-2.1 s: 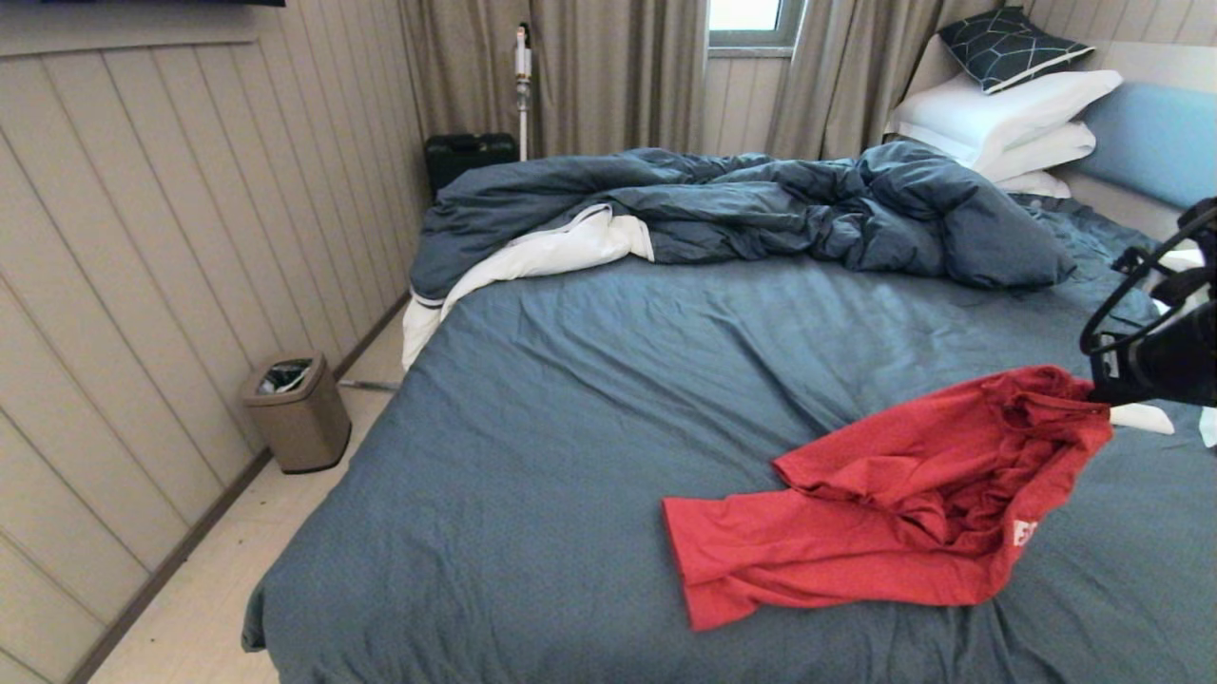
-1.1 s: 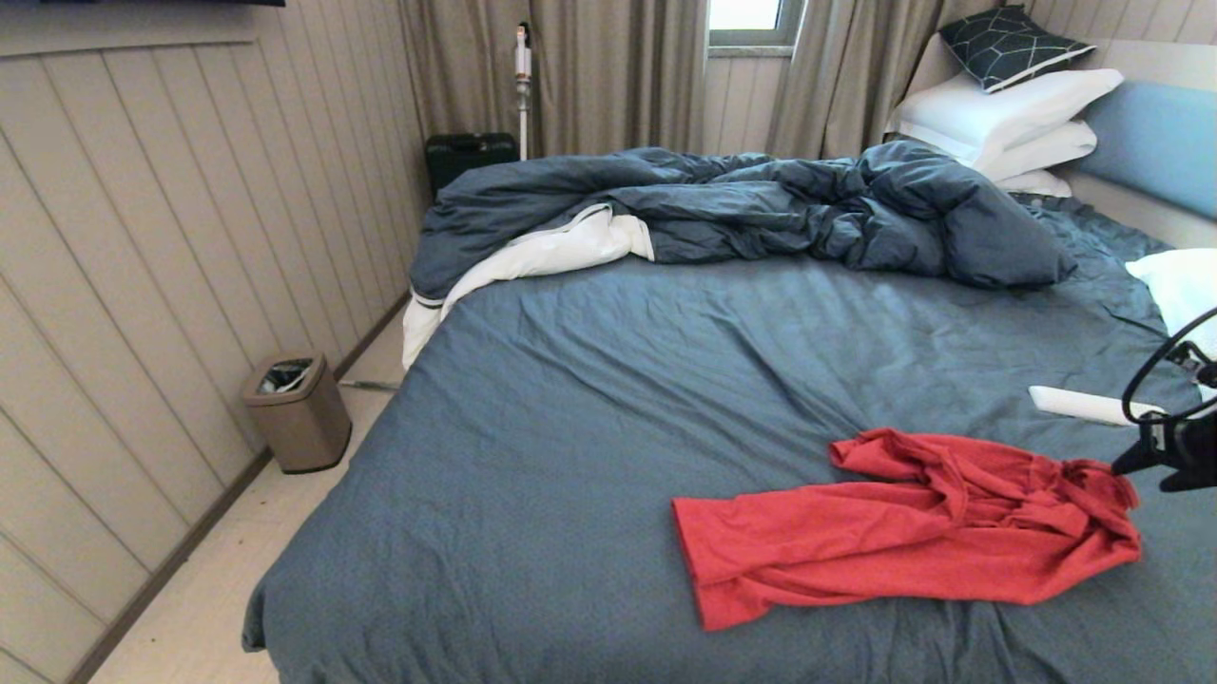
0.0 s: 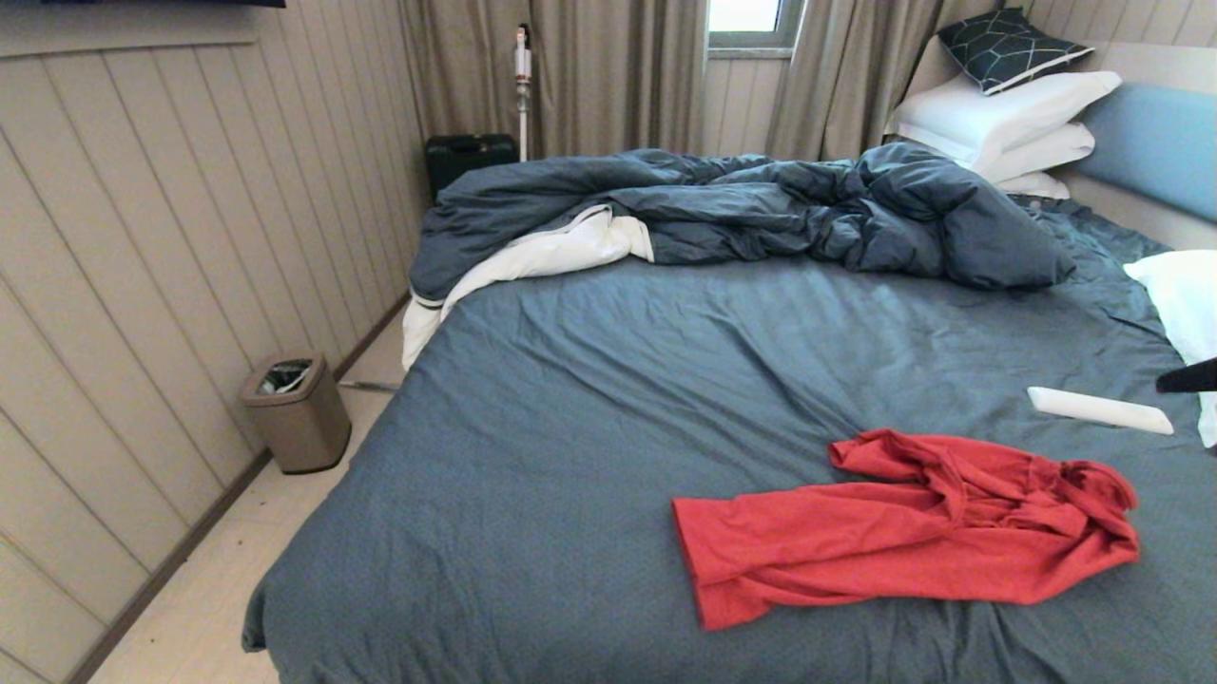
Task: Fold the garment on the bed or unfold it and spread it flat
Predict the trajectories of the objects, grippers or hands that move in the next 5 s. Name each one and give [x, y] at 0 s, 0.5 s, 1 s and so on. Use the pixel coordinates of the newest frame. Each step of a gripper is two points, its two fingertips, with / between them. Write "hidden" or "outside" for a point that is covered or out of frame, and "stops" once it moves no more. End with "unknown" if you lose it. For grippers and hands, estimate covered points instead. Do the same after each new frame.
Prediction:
red garment: [917, 528] [917, 528] [917, 528] [917, 528] [917, 528] [917, 528] [917, 528] [917, 528] [917, 528] [901, 526] [862, 523]
robot's left gripper: outside [221, 528]/[223, 528] [508, 526]/[535, 522] [628, 543]/[701, 531] [632, 544]/[718, 533] [665, 550]/[758, 542] [657, 539]/[746, 535] [665, 537]/[755, 535] [707, 554]/[754, 555] [715, 547]/[718, 547] [589, 496]/[592, 496]
robot's right gripper: [1166, 376]/outside [1168, 401]/[1171, 402] [1121, 386]/[1124, 387] [1107, 390]/[1110, 391] [1112, 405]/[1115, 406] [1114, 412]/[1116, 413] [1108, 426]/[1111, 427] stops

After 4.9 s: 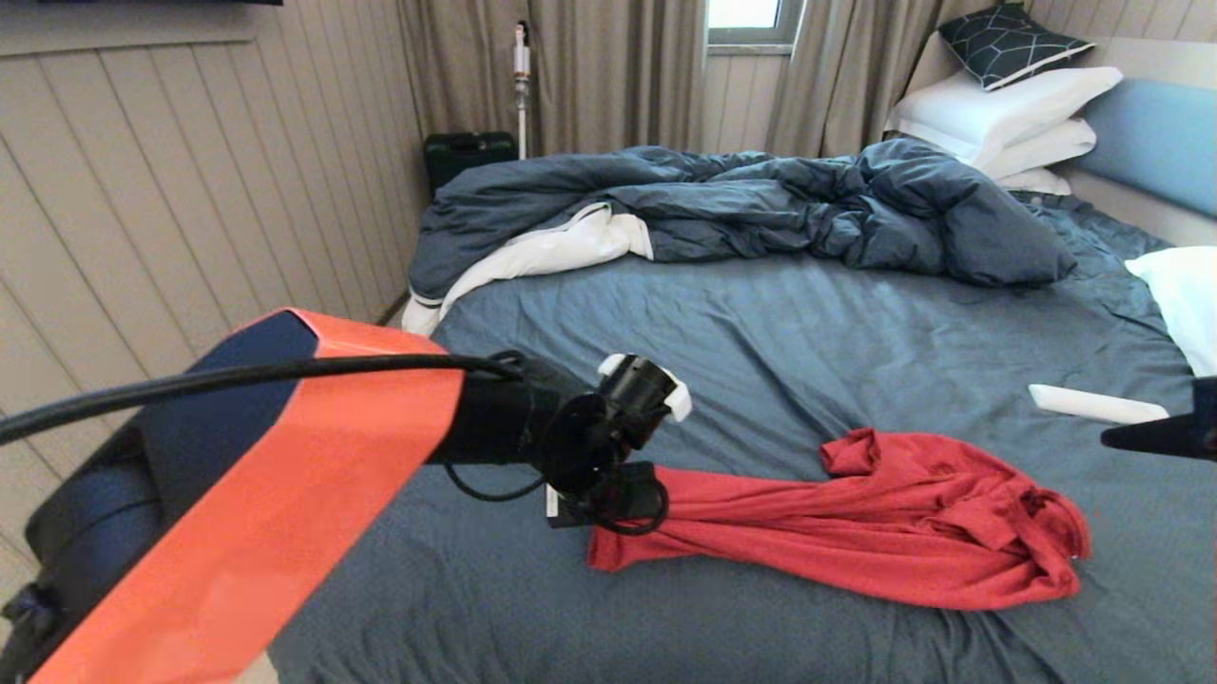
red garment: [871, 523] [807, 526] [744, 530] [685, 534] stops
robot's left gripper: [609, 500]/[611, 499] [471, 506]/[474, 506] [415, 511]/[422, 510] [382, 519]/[441, 510] [333, 476]/[412, 457] [427, 454]/[429, 454] [493, 498]/[495, 499] [499, 497]/[543, 522] [485, 490]/[545, 528] [470, 483]/[534, 522] [473, 483]/[535, 525]
robot's right gripper: [1109, 427]/[1112, 428] [1103, 429]/[1106, 430] [1097, 433]/[1100, 434] [1092, 437]/[1095, 438] [1085, 437]/[1087, 438] [1057, 437]/[1060, 438] [1020, 445]/[1022, 446] [996, 466]/[998, 466] [992, 474]/[994, 475] stops

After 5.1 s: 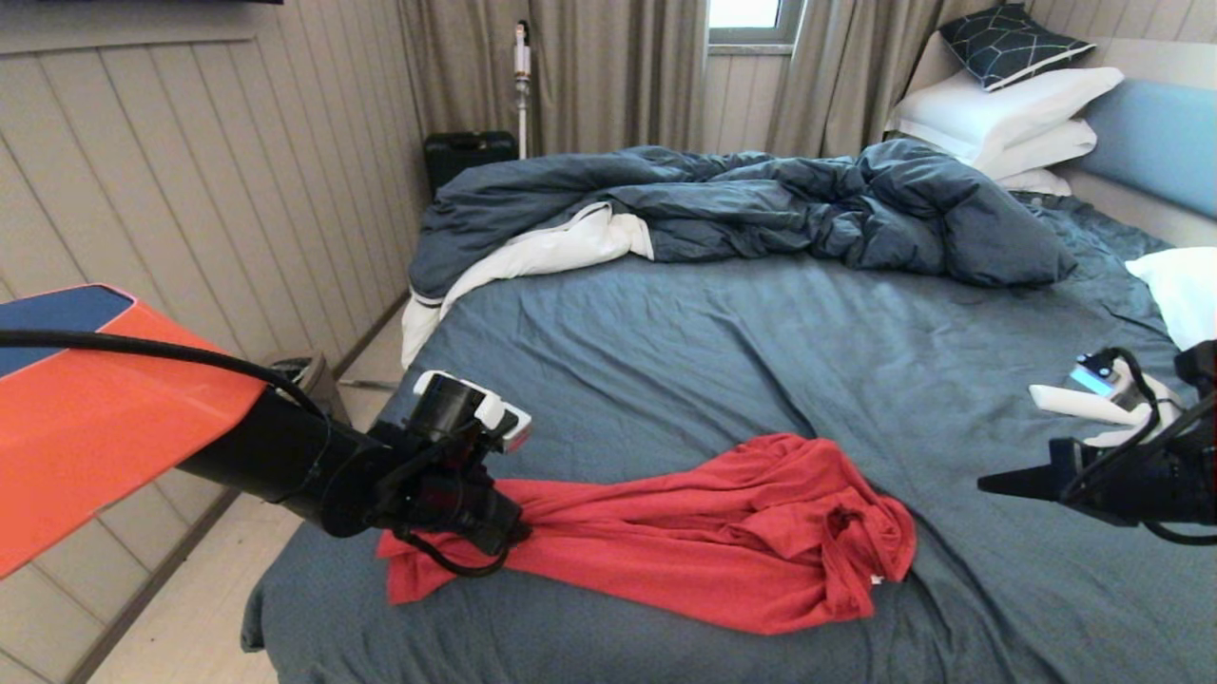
red garment: [685, 534] [684, 534] [673, 528] [634, 514] stops
robot's left gripper: [477, 485]/[532, 523] [497, 503]/[499, 504] [493, 447]/[494, 448] [473, 402]/[474, 403] [464, 409]/[472, 415] [438, 360]/[480, 387] [402, 353]/[462, 384] [403, 397]/[439, 401] [445, 415]/[447, 415] [429, 426]/[476, 416] [411, 441]/[475, 427]

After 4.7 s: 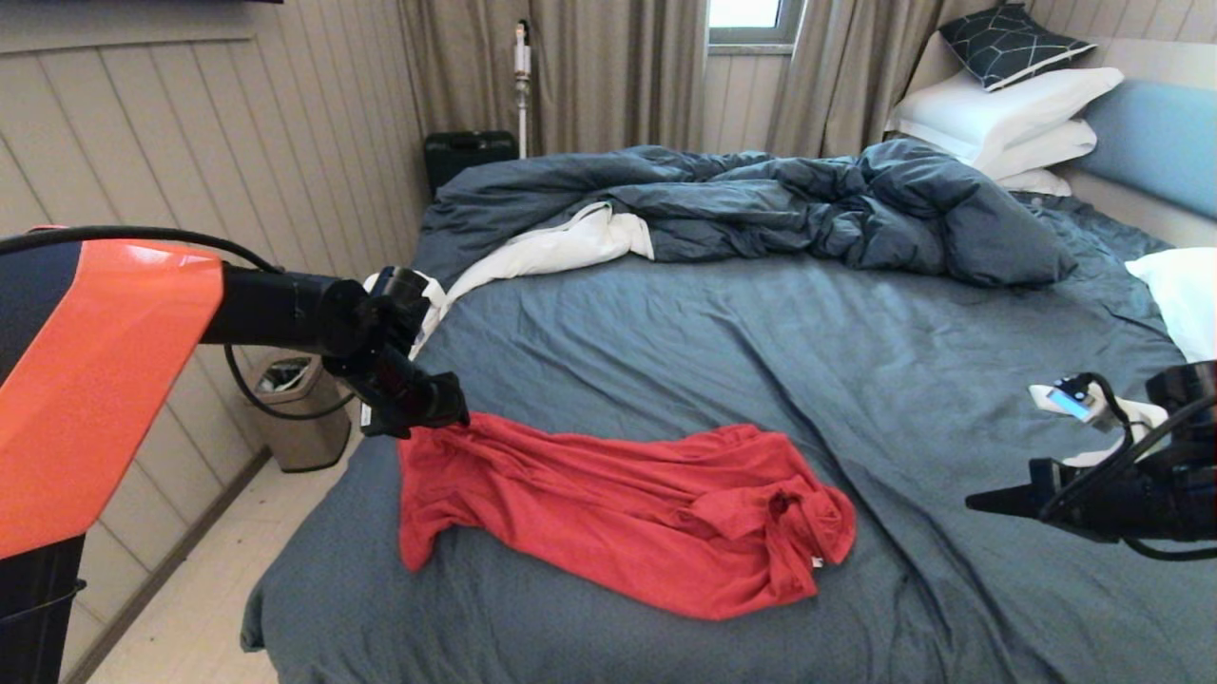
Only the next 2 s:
robot's left gripper: [413, 431]/[471, 418] [411, 444]/[478, 429] [445, 435]/[447, 434] [439, 436]/[441, 435] [408, 487]/[410, 487]

